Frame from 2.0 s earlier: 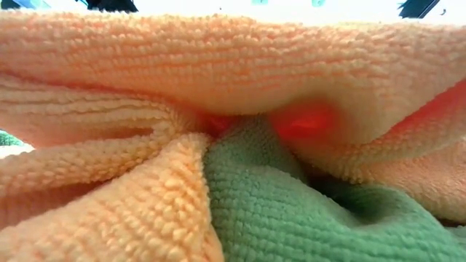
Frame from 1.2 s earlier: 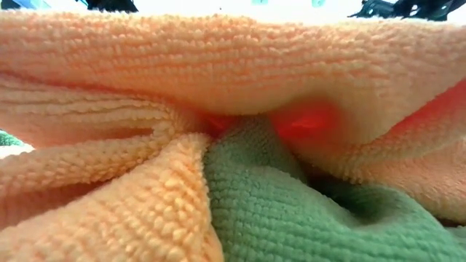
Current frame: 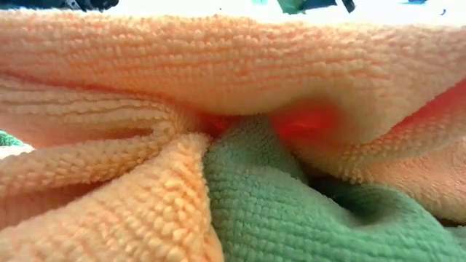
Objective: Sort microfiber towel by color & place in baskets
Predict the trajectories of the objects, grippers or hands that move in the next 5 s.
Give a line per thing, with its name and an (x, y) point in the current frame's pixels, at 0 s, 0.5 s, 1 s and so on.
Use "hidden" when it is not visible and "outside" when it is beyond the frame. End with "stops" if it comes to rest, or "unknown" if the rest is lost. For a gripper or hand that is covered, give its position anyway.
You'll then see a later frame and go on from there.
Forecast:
green microfiber towel: (291, 6) (246, 6) hidden hidden hidden hidden hidden hidden hidden hidden hidden

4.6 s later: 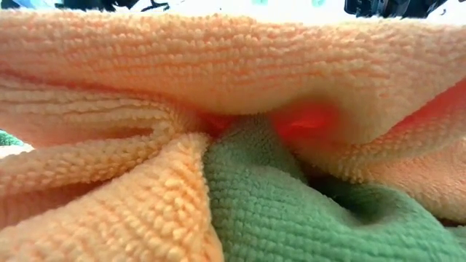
orange microfiber towel: hidden hidden hidden hidden (216, 6) (238, 6) (263, 7) (260, 7) (279, 7) (326, 8) (375, 8)

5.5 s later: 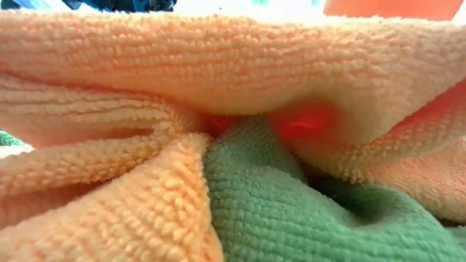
orange microfiber towel: (393, 8) (457, 9) hidden hidden hidden hidden hidden hidden hidden hidden hidden

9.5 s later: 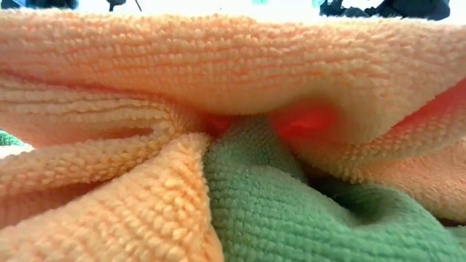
green microfiber towel: hidden hidden hidden hidden hidden hidden hidden hidden (144, 6) (184, 5) (226, 5)

